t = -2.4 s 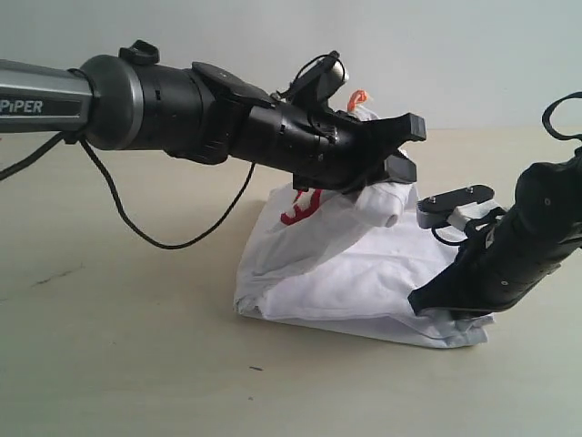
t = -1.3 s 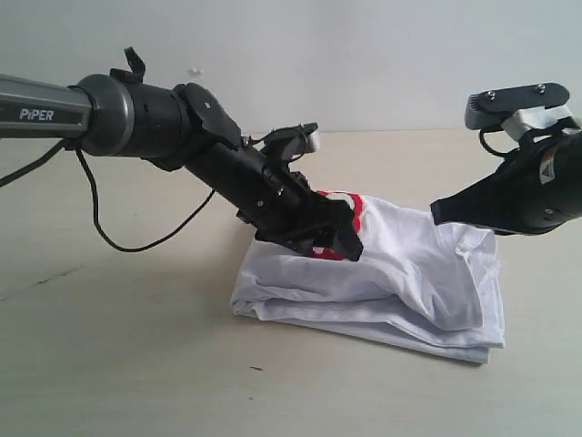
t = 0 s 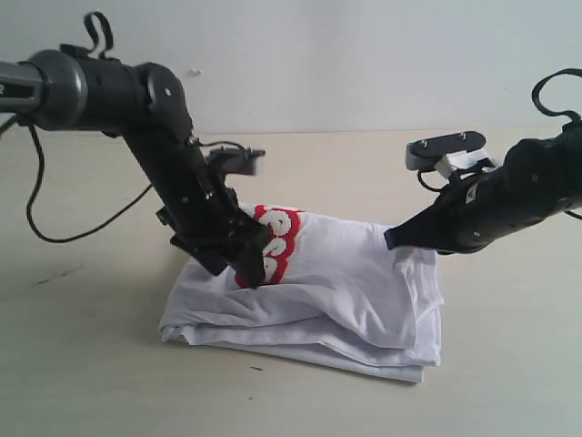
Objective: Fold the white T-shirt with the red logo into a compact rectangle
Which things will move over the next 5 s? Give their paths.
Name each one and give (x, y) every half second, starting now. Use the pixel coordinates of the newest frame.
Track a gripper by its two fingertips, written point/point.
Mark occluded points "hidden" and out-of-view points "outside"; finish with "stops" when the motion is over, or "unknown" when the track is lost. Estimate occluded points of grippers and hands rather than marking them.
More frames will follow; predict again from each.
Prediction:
white T-shirt with red logo: (307, 291) (302, 290) (298, 288) stops
robot's left gripper: (223, 272)/(260, 285) (234, 242)/(235, 242) (213, 302)/(214, 302) (203, 297)/(204, 297) (205, 258)/(206, 258) (204, 267)/(204, 267) (173, 261)/(174, 261) (145, 188)/(145, 188) (65, 151)/(65, 151) outside outside
robot's right gripper: (426, 240)/(426, 240) (394, 212)/(395, 212) (374, 284)/(375, 283) (359, 257)/(360, 257) (331, 248)/(331, 248) (327, 278)/(327, 278) (346, 312)/(347, 312) (354, 196)/(354, 196) (435, 167)/(435, 167) (534, 154)/(535, 154) outside

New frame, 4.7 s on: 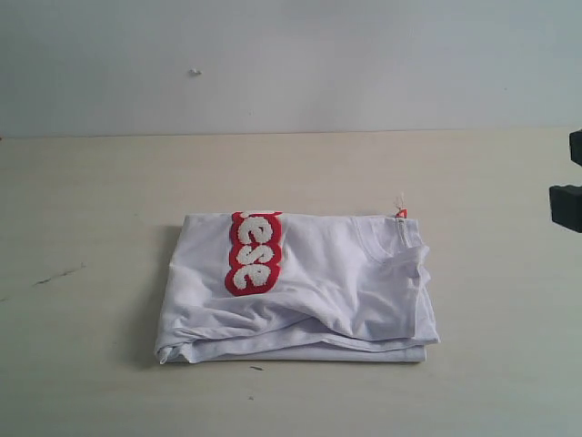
robot's right gripper: (569, 143)/(570, 143) outside outside outside outside outside outside outside outside outside outside

